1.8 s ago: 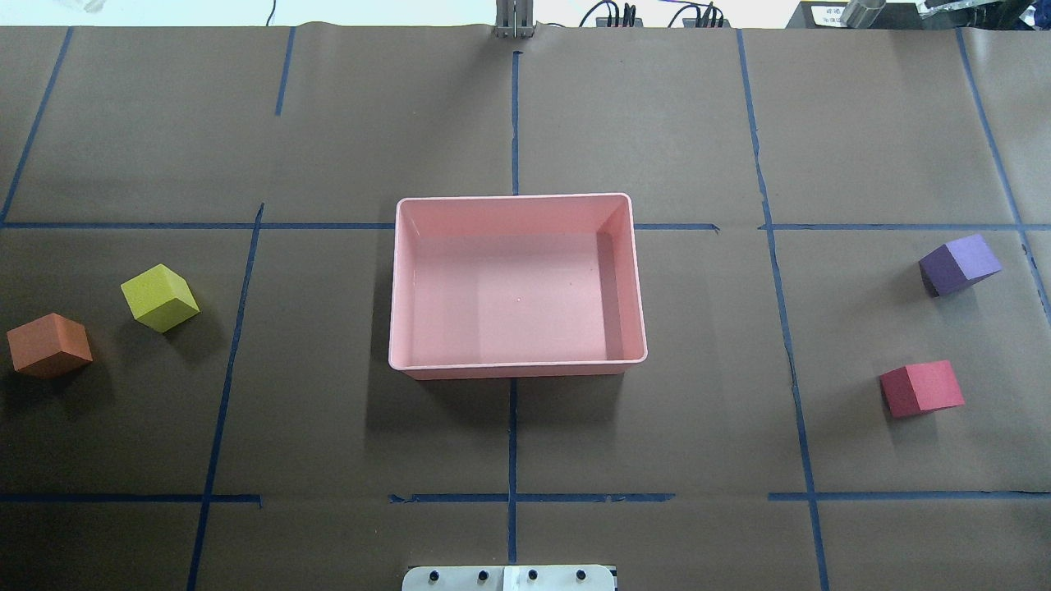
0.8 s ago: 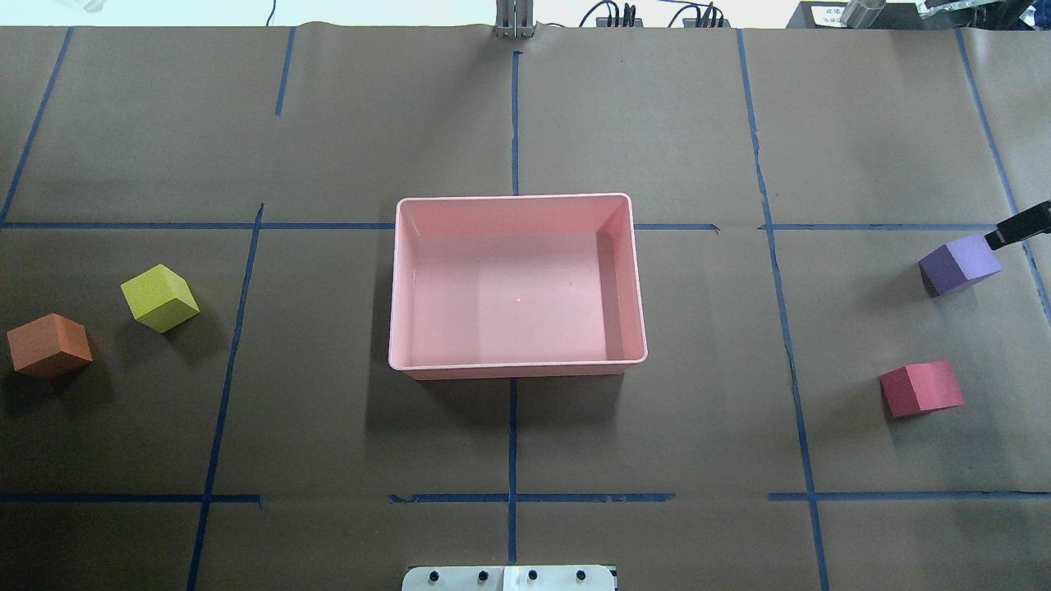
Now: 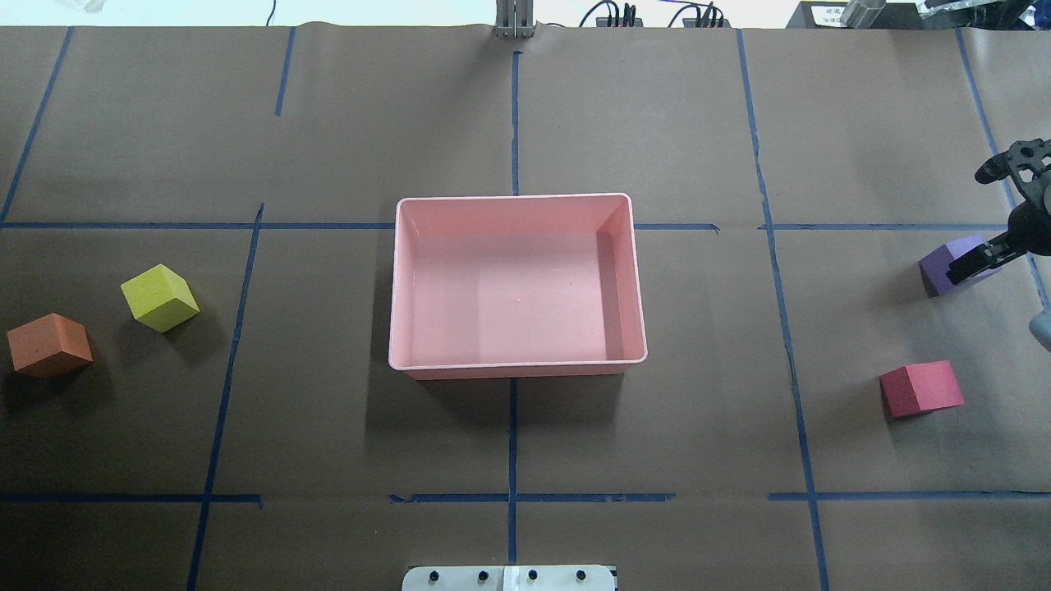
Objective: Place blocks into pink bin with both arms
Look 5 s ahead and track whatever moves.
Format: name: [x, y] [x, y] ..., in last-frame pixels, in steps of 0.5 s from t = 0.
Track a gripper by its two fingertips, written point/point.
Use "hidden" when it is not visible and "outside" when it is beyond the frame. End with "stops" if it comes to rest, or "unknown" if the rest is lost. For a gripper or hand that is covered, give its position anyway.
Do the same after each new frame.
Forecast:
purple block: [959, 264] [951, 263] [909, 217] [753, 196] [604, 246] [539, 275] [477, 302] stops
robot's left gripper: outside outside outside outside outside outside [3, 235]/[55, 255] [62, 262]/[124, 264] [77, 286]/[141, 266] [110, 315]/[173, 290] [130, 311]/[191, 288]
robot's right gripper: [952, 279]/[1003, 258] [942, 281]/[977, 266] [895, 238]/[927, 226] [741, 213]/[779, 211] [577, 257]/[621, 261] [519, 285]/[591, 293] [608, 239]/[681, 235] [724, 196]/[796, 180] [757, 190]/[828, 172] [762, 190]/[833, 171] [766, 190]/[837, 172]

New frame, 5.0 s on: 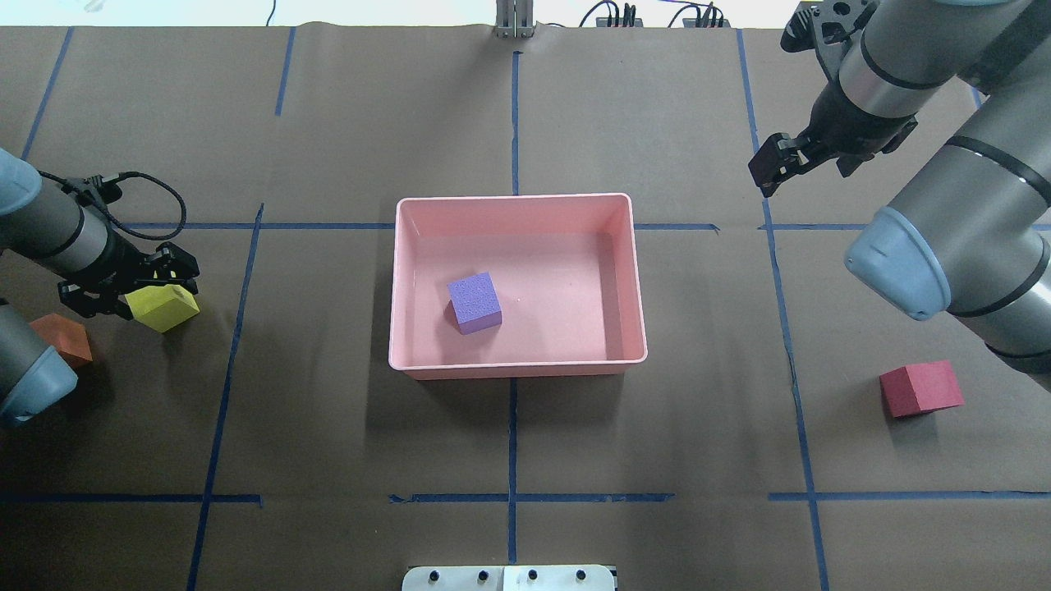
yellow block: [159, 297] [174, 288] [204, 265] [314, 229] [470, 252] [572, 254] [564, 251] stops
red block: [920, 389] [920, 389] [920, 389] [920, 389] [920, 389] [920, 389] [920, 389] [920, 389] [910, 386] [899, 383] [823, 333]
robot's left gripper: [131, 311]/[192, 288] [148, 310]/[194, 293] [183, 279]/[219, 266] [283, 226]/[323, 211] [448, 238]/[495, 218] [486, 245]/[557, 215] [488, 246]/[559, 216] [492, 258]/[563, 230] [491, 264]/[561, 237] [450, 270]/[524, 253] [325, 254]/[398, 258]
robot's right gripper: [766, 190]/[837, 172] [777, 195]/[847, 175] [866, 228]/[935, 203] [955, 290]/[1018, 265] [997, 332]/outside [944, 340]/[1004, 328] [886, 356]/[946, 348] [892, 376]/[953, 366] [898, 391]/[942, 383] [876, 385]/[916, 377] [806, 334]/[850, 330]

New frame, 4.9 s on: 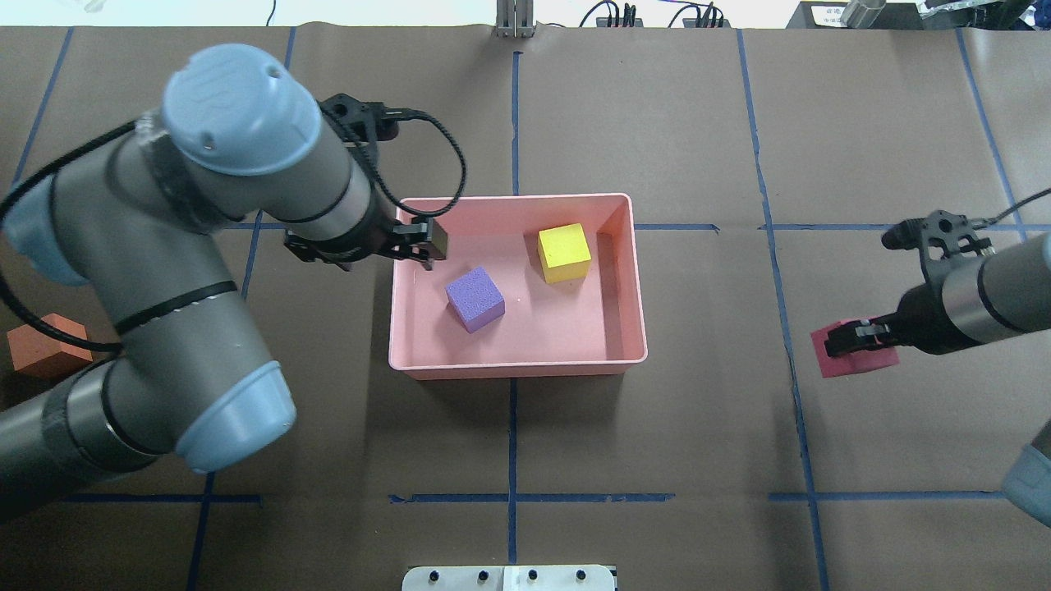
red block: [854, 346] [735, 293] [595, 270] [547, 287] [530, 294] stops
robot's left gripper: [362, 263]/[437, 261] [204, 223]/[273, 243] [60, 215]/[122, 244] outside/[62, 287] outside/[42, 304] [4, 342]/[67, 325] [18, 362]/[81, 346] [21, 364]/[84, 350] [22, 364]/[84, 350] outside/[51, 329] outside/[63, 316]
robot's right gripper: [831, 350]/[874, 345] [712, 289]/[761, 290] [573, 259]/[627, 267] [543, 253]/[618, 262] [597, 248]/[674, 250] [627, 254]/[704, 254] [637, 256]/[713, 254] stops

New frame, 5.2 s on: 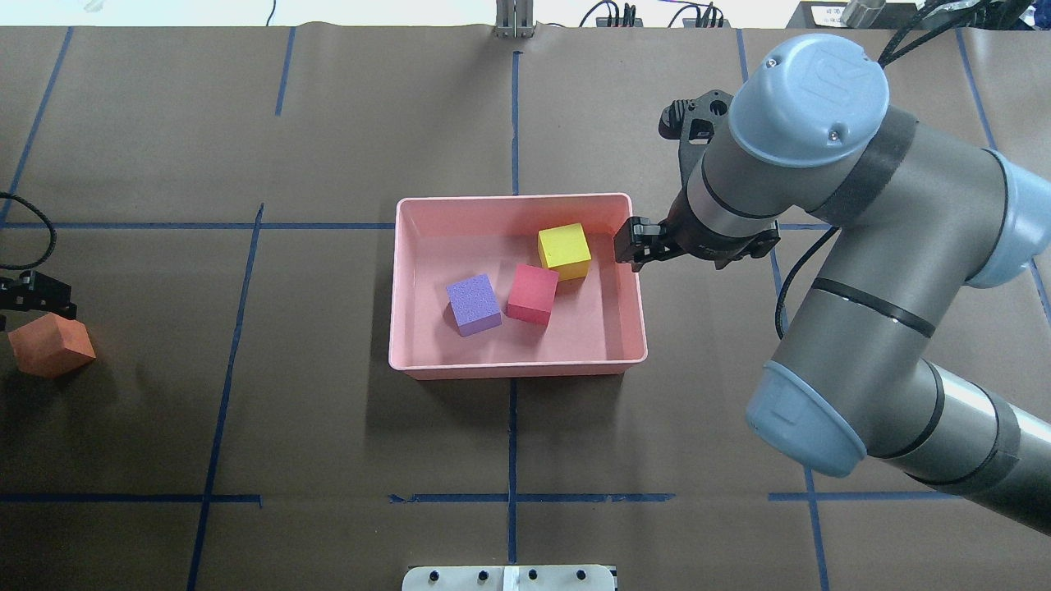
orange block: [51, 345] [51, 345] [53, 346] [73, 332] [157, 269] [283, 189] [441, 193] [498, 251] stops
robot's left gripper: [4, 324]/[70, 314] [15, 342]/[80, 333] [23, 355]/[88, 348] [50, 345]/[95, 341] [128, 282]/[170, 279] [270, 198]/[315, 192] [415, 199]/[467, 184] [394, 218]/[465, 202] [280, 220]/[349, 222] [20, 167]/[82, 188] outside
robot's right gripper: [637, 264]/[713, 261] [637, 265]/[713, 262] [637, 266]/[712, 263] [647, 258]/[721, 251] [721, 232]/[793, 217] [859, 206]/[926, 183] [1008, 213]/outside outside outside outside outside

